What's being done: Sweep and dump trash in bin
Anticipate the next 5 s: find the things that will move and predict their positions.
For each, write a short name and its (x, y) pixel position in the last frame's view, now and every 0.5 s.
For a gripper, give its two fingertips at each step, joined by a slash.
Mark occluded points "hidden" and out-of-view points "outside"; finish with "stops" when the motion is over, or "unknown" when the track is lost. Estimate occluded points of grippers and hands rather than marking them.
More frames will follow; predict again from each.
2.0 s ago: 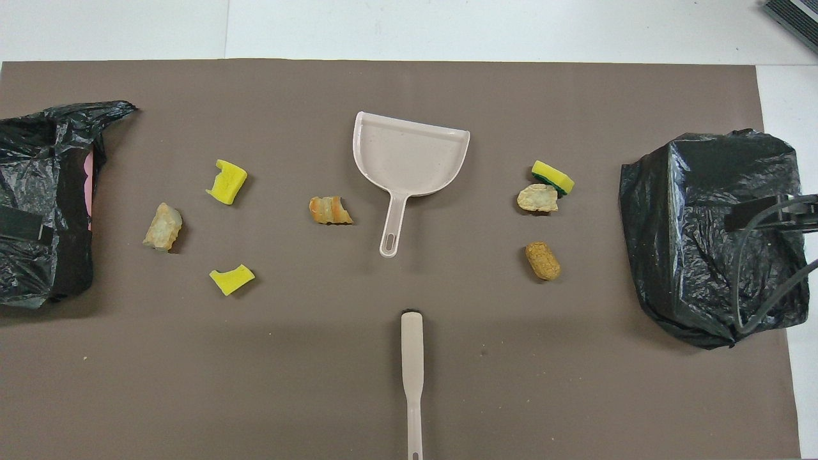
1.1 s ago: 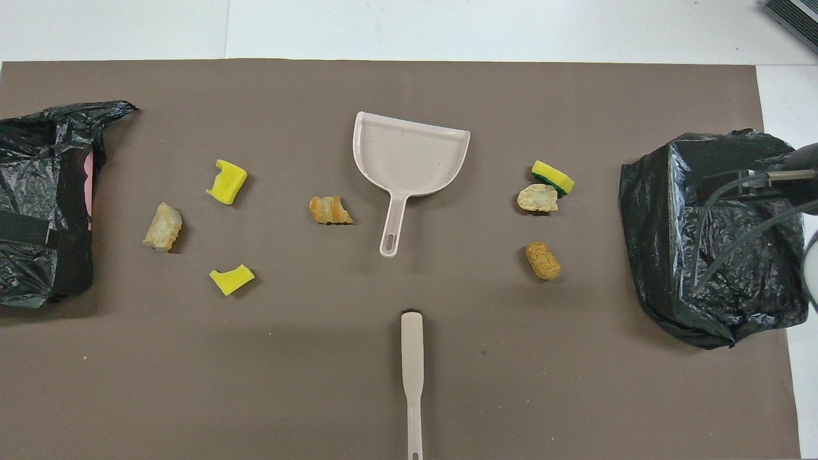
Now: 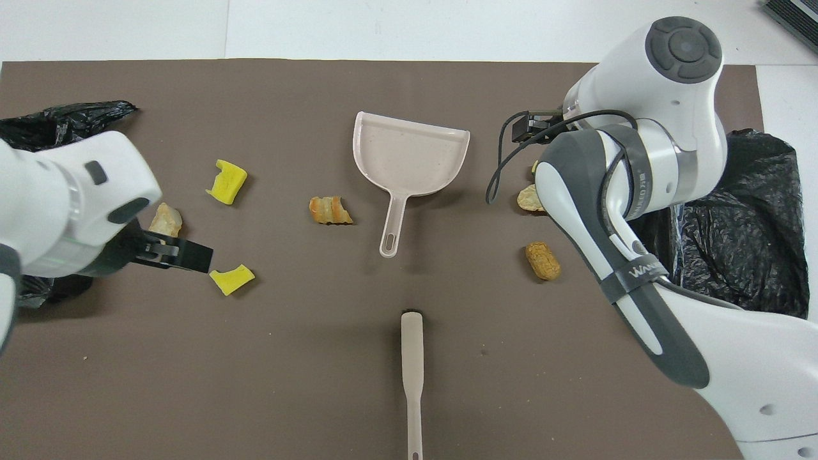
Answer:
pale pink dustpan: (409, 169) (409, 169) (409, 169) (409, 169) (408, 168) (416, 153) (436, 132) (455, 152) (424, 201) (411, 213) (415, 226)
beige hand brush: (413, 385) (413, 385) (413, 385) (413, 385) (413, 385) (411, 384) (398, 375) (305, 309) (204, 257) (141, 228) (120, 249)
robot's left gripper: (196, 259)/(126, 247) (342, 334)/(281, 324) (416, 402)/(363, 395) (433, 423)/(385, 417) (428, 435)/(393, 431) (424, 430)/(405, 428) (406, 420)/(391, 419) (312, 346)/(296, 347) (216, 285)/(200, 289) (142, 257)/(125, 260) (134, 285)/(118, 289)
robot's right gripper: (573, 145)/(523, 141) (492, 168)/(445, 156) (442, 190)/(396, 175) (408, 208)/(363, 194) (396, 221)/(373, 216) (400, 209)/(384, 206) (474, 188)/(459, 192) (516, 197)/(507, 209) (493, 220)/(488, 234) (481, 227)/(477, 242) (470, 235)/(467, 250)

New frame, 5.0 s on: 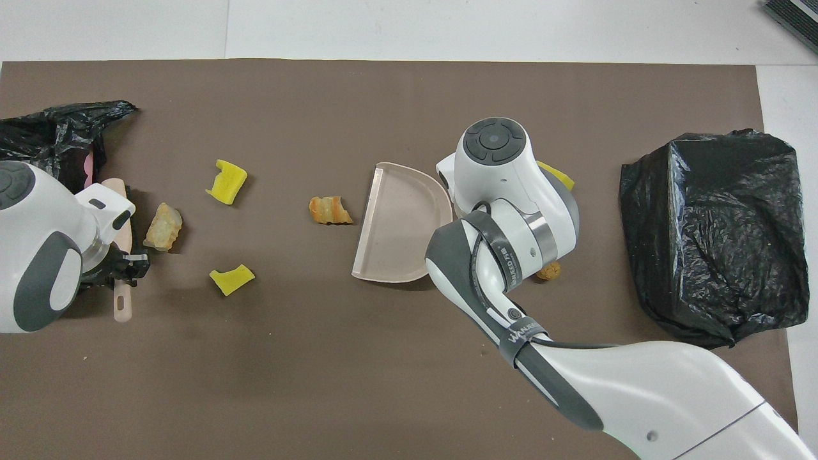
pale pink dustpan: (415, 226) (395, 226) (401, 229) (404, 243) stops
beige hand brush: (119, 249) (172, 239) (225, 239) (296, 253) (321, 252) (294, 219) (260, 178) (269, 182) (291, 217) (290, 248) (243, 275)
yellow sponge piece: (227, 181) (229, 181) (272, 165) (319, 161) (324, 161) (322, 158) (322, 158) (331, 166) (352, 184) (385, 203) (406, 229)
pale pastry chunk: (162, 227) (199, 205) (259, 208) (328, 222) (356, 226) (358, 225) (356, 226) (359, 223) (371, 214) (387, 214) (385, 214)
orange striped croissant piece: (330, 211) (321, 206) (321, 206) (349, 207) (350, 203) (348, 200) (344, 197) (350, 207) (368, 232) (379, 247) (379, 247)
robot's left gripper: (135, 286)/(119, 289) (180, 268)/(165, 270) (225, 271)/(211, 268) (300, 287)/(287, 283) (324, 297)/(310, 292) (285, 262)/(270, 258) (250, 205)/(237, 201) (256, 214)/(245, 207) (260, 246)/(249, 239) (303, 280)/(292, 272) (249, 302)/(234, 298)
robot's right gripper: (469, 235)/(465, 250) (457, 239)/(453, 253) (465, 243)/(461, 258) (465, 258)/(460, 273) (465, 258)/(460, 273) (465, 258)/(460, 273) (461, 260)/(456, 275) stops

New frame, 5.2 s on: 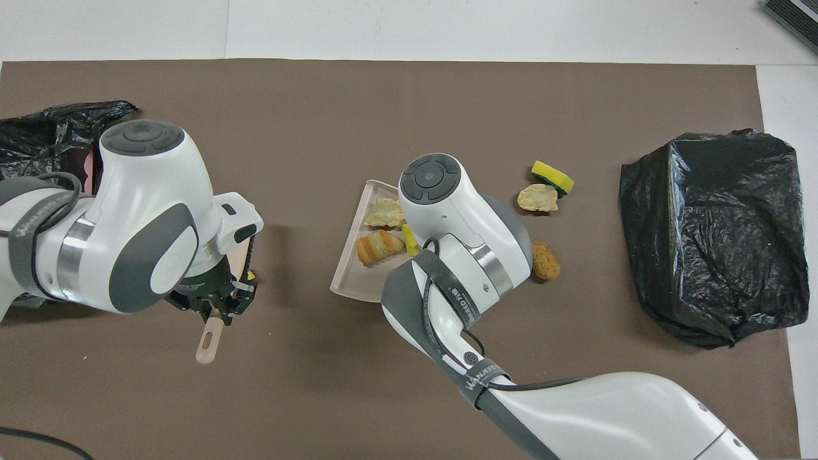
pale pink dustpan: (399, 244) (396, 254) (394, 257) (391, 259) (391, 259) (391, 259) (395, 253) (437, 211) (654, 163) (758, 202) (791, 214)
beige hand brush: (227, 284) (201, 342) (198, 325) (232, 310) (289, 322) (320, 317) (291, 309) (292, 325) (385, 388) (400, 409) (399, 414)
yellow sponge piece: (413, 238) (409, 243) (406, 246) (403, 248) (403, 248) (403, 245) (407, 240) (461, 203) (687, 160) (785, 187) (789, 200)
yellow sponge piece: (231, 279) (231, 279) (233, 278) (255, 276) (320, 283) (392, 269) (395, 265) (441, 234) (655, 195) (769, 230) (785, 254)
pale pastry chunk: (385, 213) (378, 222) (375, 225) (372, 229) (372, 229) (372, 228) (379, 221) (427, 179) (645, 130) (749, 172) (759, 199)
orange striped croissant piece: (380, 247) (376, 258) (374, 262) (372, 264) (372, 264) (372, 263) (376, 256) (421, 215) (634, 169) (745, 210) (773, 235)
robot's left gripper: (225, 318)/(208, 317) (220, 370)/(203, 376) (226, 350)/(211, 357) (251, 339)/(237, 343) (312, 363)/(298, 363) (325, 351)/(310, 351) (285, 343)/(270, 345) (320, 373)/(304, 375) (394, 436)/(378, 437) outside outside
robot's right gripper: (458, 261)/(453, 276) (457, 260)/(455, 275) (456, 261)/(453, 277) (453, 263)/(451, 278) (454, 263)/(451, 278) (454, 263)/(451, 278) (464, 252)/(460, 267) (565, 208)/(557, 224) (738, 202)/(732, 218) outside outside

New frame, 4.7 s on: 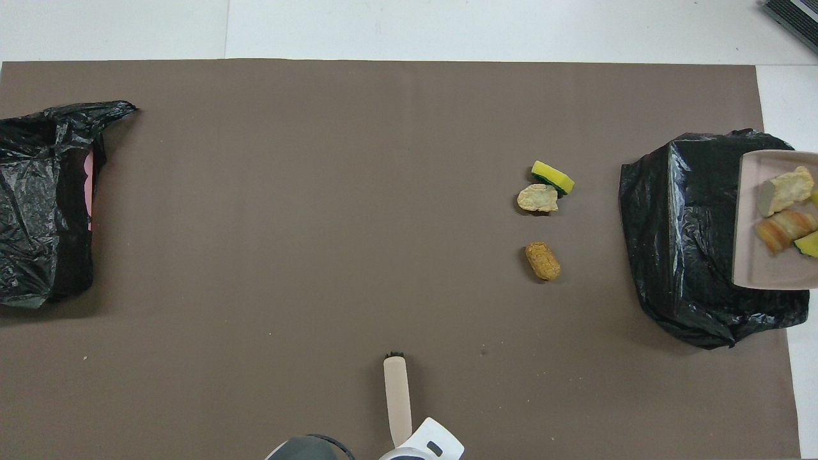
pale pink dustpan: (792, 220) (789, 209) (786, 198) (800, 202) (741, 140) (581, 134) (475, 118) (407, 131) (385, 149) (382, 160) (382, 160)
yellow sponge piece: (817, 198) (765, 201) (712, 204) (700, 196) (700, 195) hidden (700, 195) stops
yellow sponge piece: (810, 244) (763, 262) (715, 280) stops
pale pastry chunk: (785, 190) (738, 206) (691, 222) (690, 222) (690, 222) hidden (690, 222) stops
orange striped croissant piece: (786, 229) (761, 241) (736, 253) (741, 248) stops
robot's left gripper: outside outside (407, 458)/(392, 459) (418, 427)/(379, 431) (376, 311)/(324, 313) (312, 216)/(254, 215) (172, 205)/(97, 198) (95, 257)/(13, 248) (54, 241)/outside (57, 226)/outside (56, 221)/outside
robot's right gripper: outside outside outside outside outside (607, 207)/(588, 213) (472, 181)/(455, 180) (399, 190)/(383, 187) (383, 205)/(367, 203) (388, 210)/(359, 205) (436, 197)/(387, 193)

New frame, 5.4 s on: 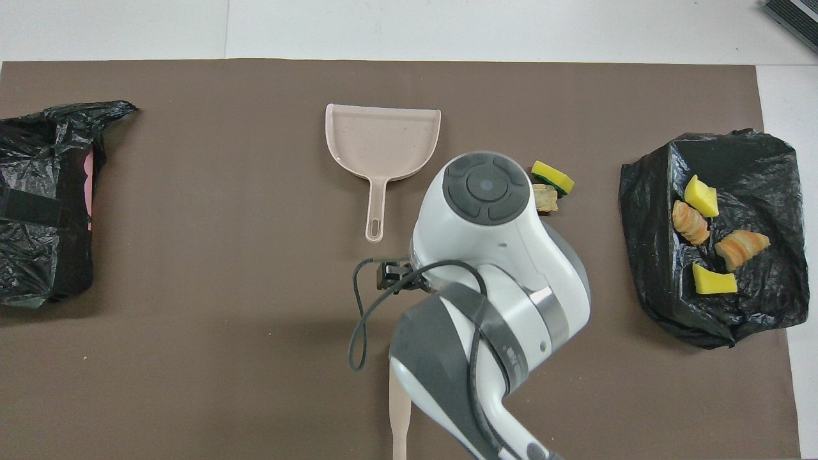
pale pink dustpan: (382, 160) (382, 160) (382, 160) (382, 160) (382, 160) (382, 160) (382, 160) (382, 160) (385, 156) (376, 152) (372, 194)
beige hand brush: (400, 408) (400, 408) (400, 408) (400, 408) (400, 408) (405, 404) (481, 347) (570, 281) (611, 220) (589, 215) (518, 249)
yellow and green sponge piece: (552, 178) (552, 178) (552, 178) (552, 178) (552, 178) (552, 178) (552, 178) (552, 178) (552, 178) (544, 180) (486, 206)
pale oval bread piece: (538, 198) (538, 198) (538, 198) (538, 198) (538, 198) (538, 198) (538, 198) (538, 198) (538, 198) (527, 204) (467, 228)
robot's left gripper: (57, 217)/outside (139, 184)/(67, 169) (263, 167)/(206, 147) (361, 192)/(311, 175) (388, 201)/(339, 191) (395, 204)/(350, 197) (390, 204)/(357, 199) (386, 207)/(360, 203) (380, 206)/(365, 203) (343, 206)/(329, 198) (312, 225)/(304, 210)
robot's right gripper: (453, 277)/(397, 278) (455, 391)/(402, 393) (434, 447)/(384, 447) outside outside (407, 449)/(393, 448) (461, 400)/(447, 398) (578, 312)/(563, 313) (658, 226)/(644, 232) (602, 234)/(590, 240) (531, 270)/(518, 273)

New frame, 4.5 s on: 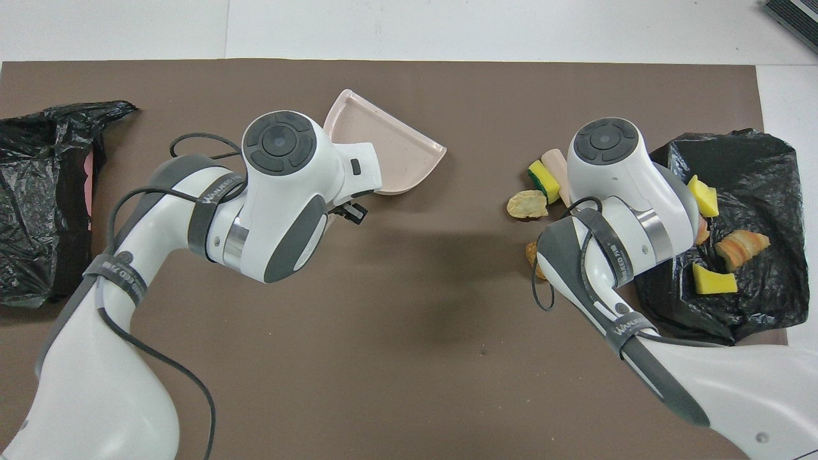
pale pink dustpan: (376, 152) (372, 195) (363, 216) (359, 228) (359, 232) (359, 234) (358, 237) (358, 239) (358, 239) (347, 236) (308, 226)
beige hand brush: (588, 216) (515, 250) (483, 252) (435, 259) (443, 254) (540, 292) (577, 310) (535, 299) (454, 291) (410, 291) (427, 317)
yellow and green sponge piece: (543, 180) (485, 207) (456, 207) (403, 214) (379, 221) (381, 222) (381, 224) (381, 226) (374, 226) (344, 221) (307, 209)
pale oval bread piece: (527, 204) (465, 229) (439, 234) (401, 249) (387, 259) (392, 260) (393, 262) (394, 264) (388, 265) (362, 263) (324, 252)
brown nugget: (542, 261) hidden hidden hidden hidden (548, 261) (553, 257) (511, 246) (430, 240) (374, 234) (339, 223)
robot's left gripper: (341, 207)/(327, 198) (311, 225)/(304, 210) (289, 231)/(288, 214) (288, 243)/(287, 227) (290, 246)/(288, 230) (290, 246)/(288, 230) (289, 250)/(287, 234) (288, 251)/(287, 235) (287, 252)/(286, 236) (285, 253)/(284, 237) (256, 244)/(255, 228)
robot's right gripper: (600, 236)/(588, 241) (528, 271)/(516, 274) (487, 280)/(475, 280) (431, 288)/(419, 287) (431, 278)/(419, 274) (550, 322)/(535, 321) (593, 344)/(579, 343) (557, 324)/(543, 324) (455, 321)/(443, 321) (405, 306)/(392, 305) (438, 324)/(424, 323)

